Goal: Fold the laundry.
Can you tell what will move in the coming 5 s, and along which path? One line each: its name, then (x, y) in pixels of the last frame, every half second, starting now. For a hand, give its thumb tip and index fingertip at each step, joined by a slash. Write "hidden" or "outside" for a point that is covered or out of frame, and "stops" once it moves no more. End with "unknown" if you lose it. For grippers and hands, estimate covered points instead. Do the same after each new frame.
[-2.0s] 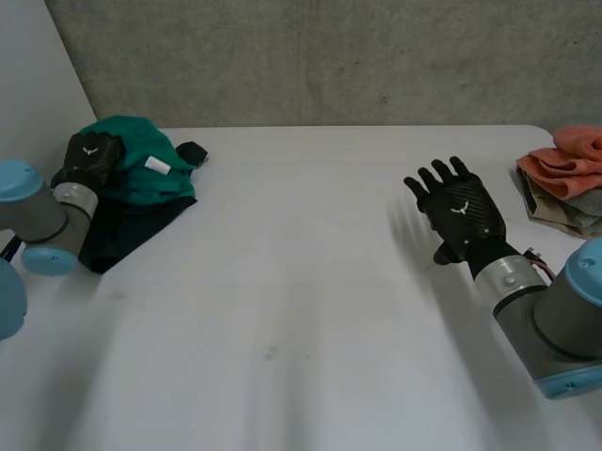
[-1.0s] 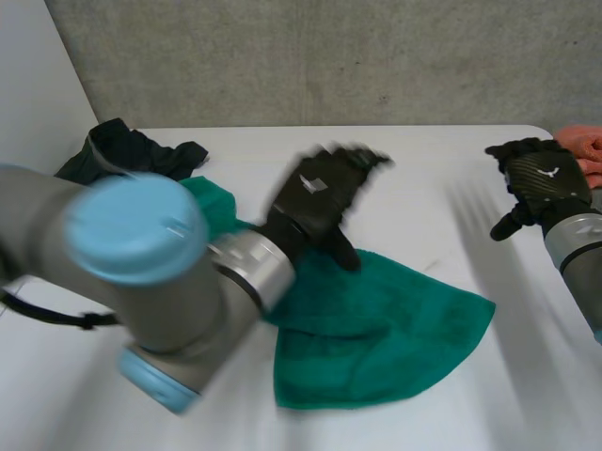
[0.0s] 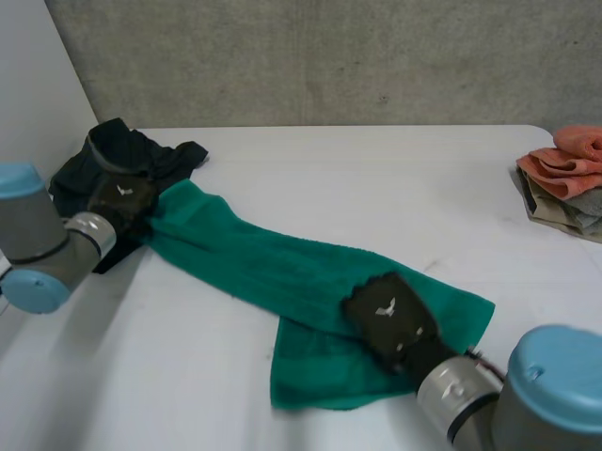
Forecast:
green towel: (318, 293) (311, 283) (304, 277) (296, 272) (292, 265) (288, 258) (310, 280) (310, 284) (339, 246) (325, 274) (301, 33)
left robot hand: (149, 231)/(158, 205) (143, 181)/(151, 154) (140, 183)/(147, 155) (137, 220)/(145, 192) (148, 210)/(151, 181) (158, 199)/(157, 169) (174, 241)/(179, 169) (190, 350)/(213, 288) (169, 244)/(180, 218) (146, 287)/(161, 257) outside
right robot hand: (384, 365)/(345, 307) (356, 413)/(312, 336) (408, 352)/(368, 284) (514, 218)/(485, 179) (502, 192)/(482, 152) (491, 167)/(478, 126) (482, 209)/(468, 173) (473, 216)/(456, 179) (504, 197)/(488, 153) (508, 225)/(477, 192) outside

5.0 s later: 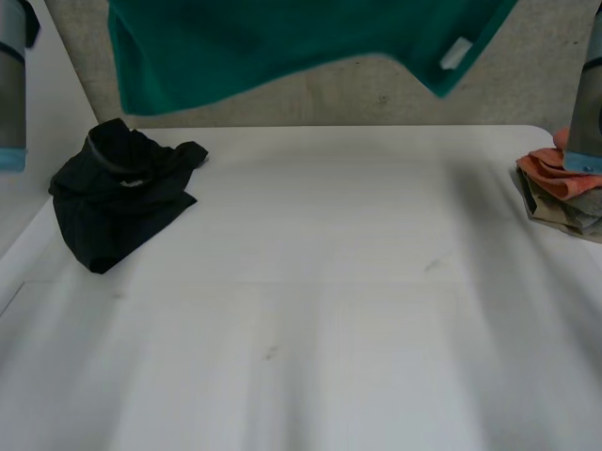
green towel: (301, 33) (315, 223) (313, 238) (312, 241) (311, 241) (315, 253) (325, 275) (325, 258) (344, 261) (412, 269) (363, 273)
left robot hand: outside (179, 266)/(190, 239) (147, 309)/(160, 254) (134, 315)/(148, 265) (125, 312)/(139, 274) (130, 298)/(145, 268) (153, 267)/(172, 231) (165, 248)/(185, 178) (158, 269)/(168, 181) (161, 271)/(168, 179) (183, 281)/(202, 192)
right robot hand: outside (493, 226)/(478, 193) (495, 245)/(480, 211) (503, 256)/(484, 221) (513, 264)/(489, 230) (521, 266)/(497, 234) (521, 255)/(504, 219) (499, 245)/(490, 180) (509, 290)/(483, 225) outside outside

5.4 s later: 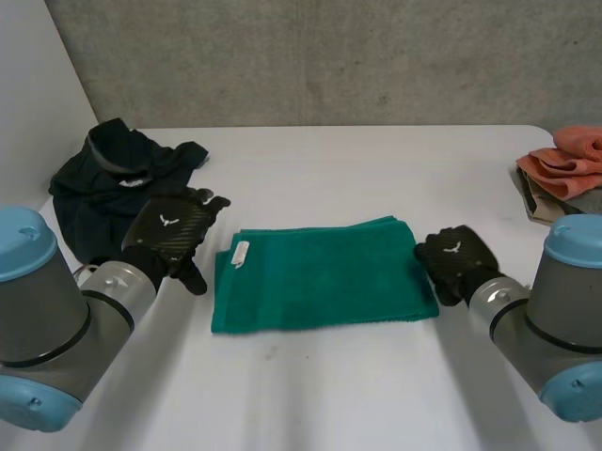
green towel: (325, 276) (325, 276) (331, 277) (324, 282) (316, 287) (310, 291) (310, 291) (309, 277) (313, 211) (478, 113) (585, 112)
left robot hand: (200, 289)/(229, 202) (191, 288)/(215, 196) (204, 298)/(230, 205) (229, 311)/(249, 222) (254, 323)/(267, 240) (280, 324)/(302, 240) (307, 291)/(382, 189) (309, 301)/(386, 200) (302, 272)/(374, 163) (306, 244)/(370, 127) (319, 246)/(382, 128)
right robot hand: (444, 298)/(418, 252) (405, 293)/(381, 225) (446, 301)/(428, 263) (421, 301)/(399, 251) (396, 301)/(370, 240) (370, 312)/(340, 237) (345, 352)/(308, 263) (337, 322)/(306, 251) (342, 238)/(323, 183) outside outside

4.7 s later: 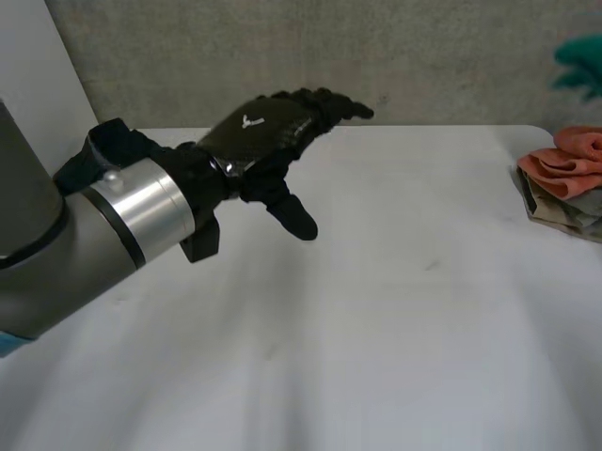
green towel: (586, 66) (584, 143) (579, 140) stops
black shorts: (122, 193) (122, 193) (122, 193) (123, 193) (124, 193) (159, 145) (371, 314) stops
left robot hand: (310, 234)/(372, 114) (325, 254)/(389, 137) (300, 121)/(351, 23) (136, 82)/(151, 36) (119, 166)/(118, 127) (150, 101)/(156, 59) (352, 358)/(398, 256) (208, 320)/(225, 218) (162, 302)/(168, 199) (215, 276)/(229, 191) (221, 281)/(239, 188)
right robot hand: outside outside outside outside (445, 264)/(417, 186) (461, 248)/(438, 167) (494, 233)/(485, 151) (384, 239)/(365, 185) (355, 218)/(339, 184) (375, 176)/(348, 100) (363, 203)/(343, 145)

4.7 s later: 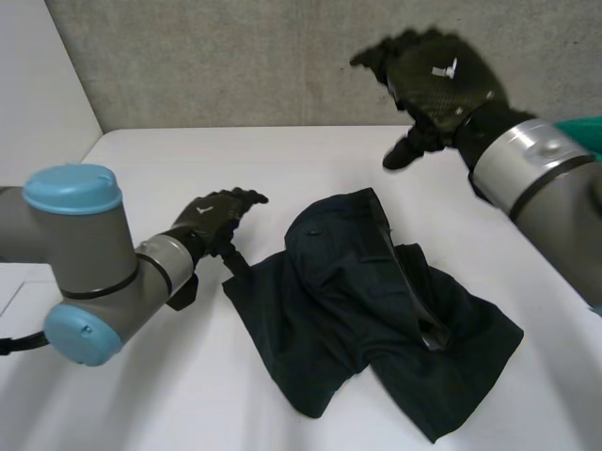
black shorts: (371, 312) (367, 312) (355, 231) (343, 150) (342, 205) (341, 259) (340, 293) (322, 188) (315, 136) (335, 229) (335, 268)
left robot hand: (247, 275)/(266, 200) (204, 286)/(221, 179) (200, 194)/(211, 122) (196, 101)/(201, 64) (192, 202)/(203, 164) (189, 302)/(205, 263) (189, 340)/(208, 303) (186, 167)/(198, 137) (186, 171)/(197, 136) (208, 271)/(223, 237) (207, 335)/(223, 304)
right robot hand: (388, 164)/(353, 62) (346, 228)/(336, 201) (398, 128)/(384, 101) (450, 28)/(433, 0) (461, 146)/(438, 116) (472, 263)/(444, 232) (471, 325)/(442, 293) (429, 176)/(415, 141) (420, 171)/(401, 117) (422, 293)/(396, 231) (446, 332)/(418, 291)

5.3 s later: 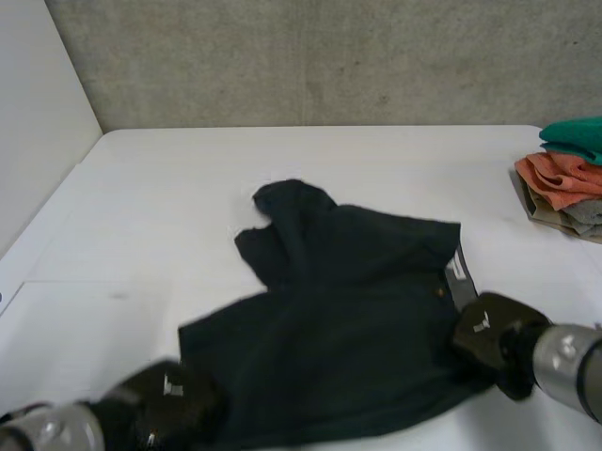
black shorts: (334, 325) (324, 198) (333, 122) (331, 305) (334, 282) (325, 54) (328, 173) (331, 292) (349, 301) (372, 283) (395, 265)
left robot hand: (207, 440)/(224, 410) (196, 124)/(211, 92) outside (196, 402)/(219, 371) (220, 241)/(241, 210) outside outside (207, 344)/(229, 316) (212, 312)/(235, 265) (218, 273)/(241, 203) (225, 234)/(247, 140)
right robot hand: (491, 376)/(456, 343) (446, 122)/(430, 86) outside (453, 383)/(420, 350) (461, 271)/(438, 241) outside outside (463, 331)/(434, 299) (474, 301)/(447, 269) (487, 263)/(464, 231) (500, 225)/(481, 194)

